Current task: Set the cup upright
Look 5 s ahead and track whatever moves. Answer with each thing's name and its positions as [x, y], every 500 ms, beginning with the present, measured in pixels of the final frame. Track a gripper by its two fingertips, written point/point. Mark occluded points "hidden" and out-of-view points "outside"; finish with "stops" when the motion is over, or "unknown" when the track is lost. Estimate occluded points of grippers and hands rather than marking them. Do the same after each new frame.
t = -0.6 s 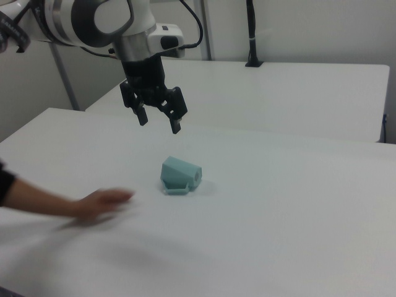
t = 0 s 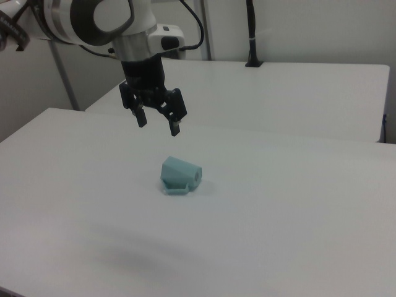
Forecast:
teal faceted mug: [181, 175] [181, 175] [181, 175] [181, 175] [181, 175] [181, 175] [181, 175] [182, 175] [178, 174] [164, 169] [150, 164]
gripper: [174, 132]/[144, 124] [169, 131]/[139, 125] [155, 115]/[129, 114] [140, 113]/[126, 122] [146, 131]/[140, 148] [156, 144]/[153, 164] [168, 150]/[165, 169] [176, 158]/[174, 168] [180, 162]/[179, 163] [176, 146]/[176, 147] [166, 141]/[165, 141]

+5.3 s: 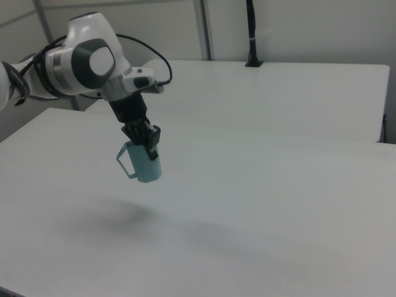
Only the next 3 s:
teal faceted mug: [143, 161] [148, 175] [153, 189] [156, 198] stops
gripper: [153, 157]/[152, 156] [165, 182]/[164, 182] [168, 193]/[167, 192] [169, 197]/[168, 197] [172, 199]/[167, 197] [177, 193]/[155, 183] [170, 129]/[144, 122]

